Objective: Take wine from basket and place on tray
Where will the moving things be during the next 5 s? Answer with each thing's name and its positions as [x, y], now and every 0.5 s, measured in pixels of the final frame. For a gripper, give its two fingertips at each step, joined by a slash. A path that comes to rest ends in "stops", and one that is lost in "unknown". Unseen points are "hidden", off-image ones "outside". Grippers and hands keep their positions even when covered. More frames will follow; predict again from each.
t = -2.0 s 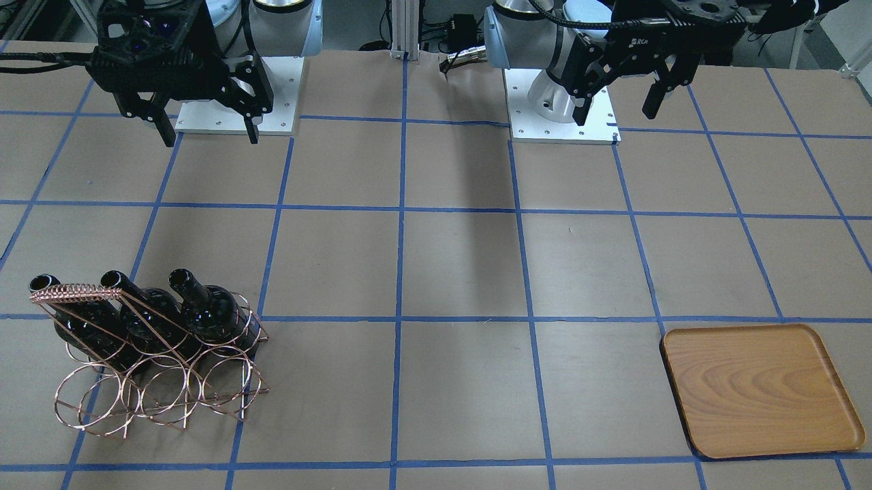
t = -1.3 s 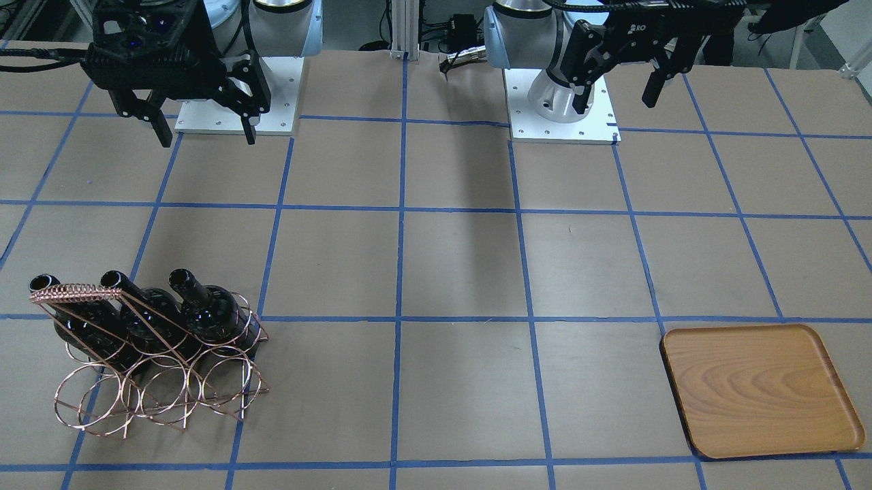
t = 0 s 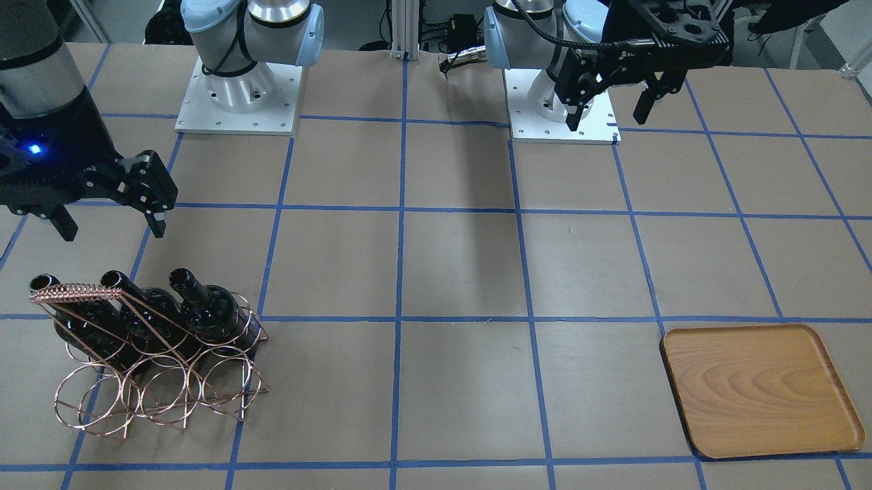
robot's right gripper: [160, 232]/[78, 235] [168, 264]/[90, 270] [144, 268]/[69, 274] [143, 274]/[78, 280] [147, 279]/[90, 285] [153, 284]/[97, 293] [156, 285]/[104, 295] [152, 285]/[114, 293] [151, 285]/[116, 292] [145, 288]/[122, 292] [137, 290]/[114, 295]

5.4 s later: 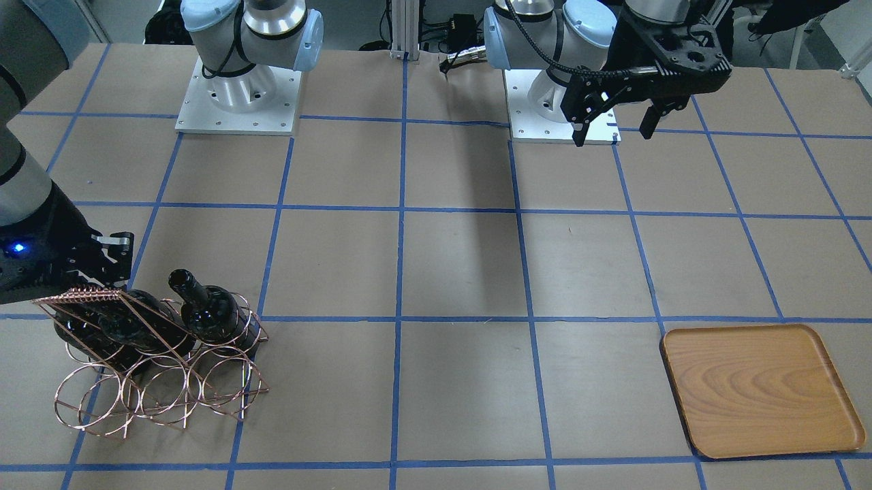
dark wine bottle: [139, 318] [142, 319] [145, 320] [148, 321] [149, 321] [149, 321] [149, 319] [147, 318] [145, 317] [143, 316] [179, 283]
robot's right gripper: [123, 294]/[98, 299] [126, 299]/[101, 304] [135, 306]/[111, 311] [139, 307]/[114, 311] [149, 302]/[98, 312] [151, 301]/[96, 311] [145, 298]/[118, 303] [147, 293]/[121, 298] [143, 295]/[119, 300] [122, 285]/[96, 290] [106, 213]/[78, 217]

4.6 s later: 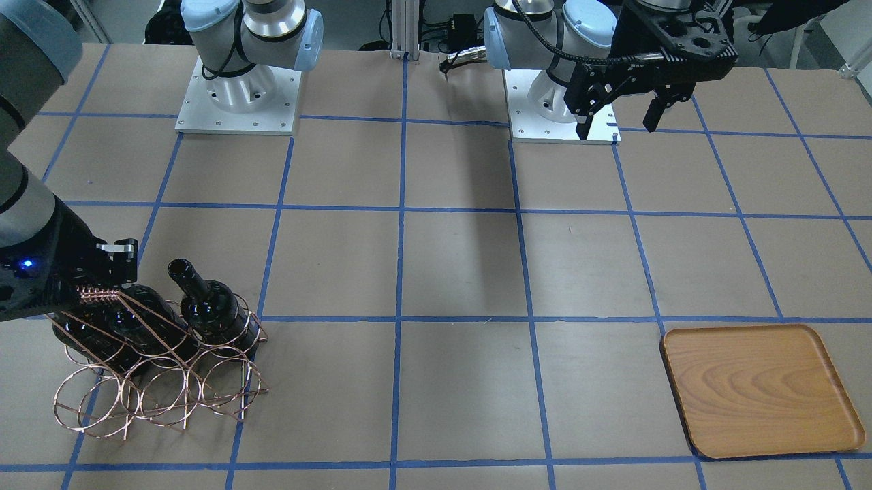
dark wine bottle: [143, 316] [189, 274] [234, 233] [287, 203] [369, 220] [451, 236] [485, 245] [498, 252] [509, 258] stops
robot's left gripper: [649, 122]/[586, 131] [650, 122]/[587, 132] [657, 122]/[593, 131] [686, 122]/[622, 133] [725, 123]/[663, 136] [743, 126]/[683, 140] [747, 125]/[686, 139] [746, 129]/[685, 143] [741, 133]/[681, 146] [738, 131]/[679, 143] [720, 117]/[662, 129]
robot's right gripper: [117, 277]/[90, 281] [107, 194]/[78, 199] [154, 145]/[126, 149] [292, 159]/[267, 162] [407, 194]/[385, 195] [478, 205]/[458, 205] [501, 201]/[481, 202] [516, 211]/[497, 212] [521, 222]/[502, 223] [531, 221]/[500, 222] [535, 197]/[478, 198]

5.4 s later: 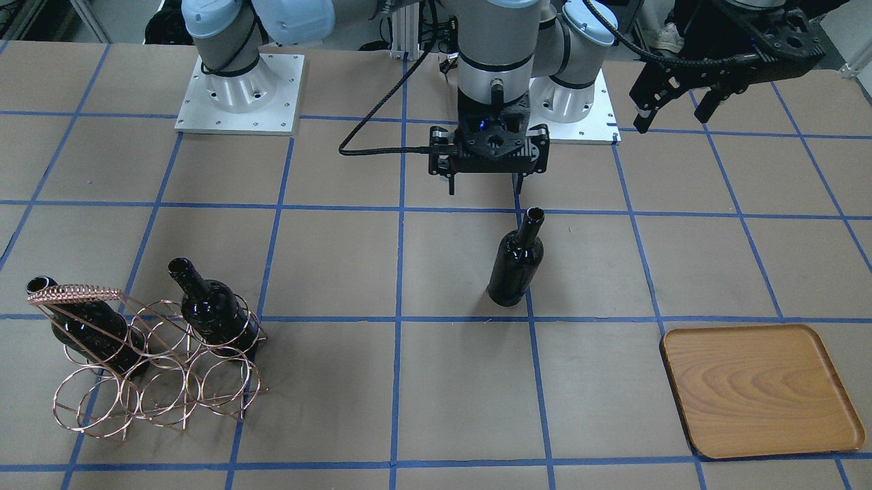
dark wine bottle: [516, 263] [516, 263] [516, 263] [516, 263] [516, 263] [516, 263] [516, 263] [563, 266] [617, 271] [681, 281] [763, 300]
robot's left gripper: [674, 113]/[616, 125] [622, 147]/[562, 156] [582, 187]/[525, 194] [570, 218]/[515, 225] [564, 215]/[511, 223] [558, 212]/[514, 220] [549, 214]/[522, 219] [549, 214]/[530, 217] [612, 218]/[591, 221] [732, 222]/[709, 222] [864, 221]/[841, 219]
robot's right gripper: [455, 200]/[389, 203] [282, 240]/[205, 241] [251, 231]/[177, 229] [259, 219]/[185, 220] [261, 203]/[186, 208] [266, 196]/[191, 202] [270, 197]/[196, 204] [257, 197]/[184, 203] [255, 193]/[182, 198] [253, 187]/[180, 192] [255, 178]/[182, 183]

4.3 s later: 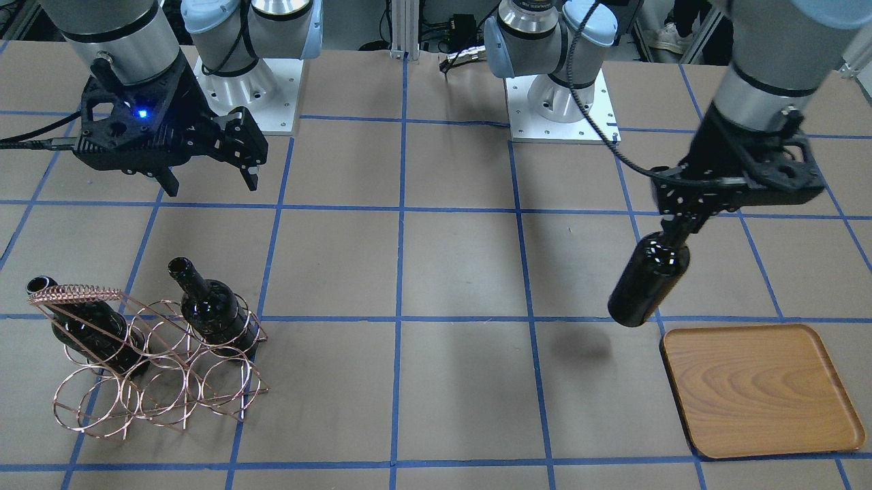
dark wine bottle: [651, 274] [734, 293] [816, 313] [853, 328] [841, 340] [829, 351] stops
robot's left gripper: [683, 220]/[660, 221] [826, 218]/[803, 216] outside outside outside outside/[868, 277] outside/[859, 235] [822, 201]/[760, 205] [728, 166]/[663, 180] [669, 149]/[603, 165] [634, 140]/[568, 153]
robot's right gripper: [253, 188]/[180, 193] [254, 184]/[182, 189] [246, 174]/[173, 176] [237, 170]/[162, 171] stops

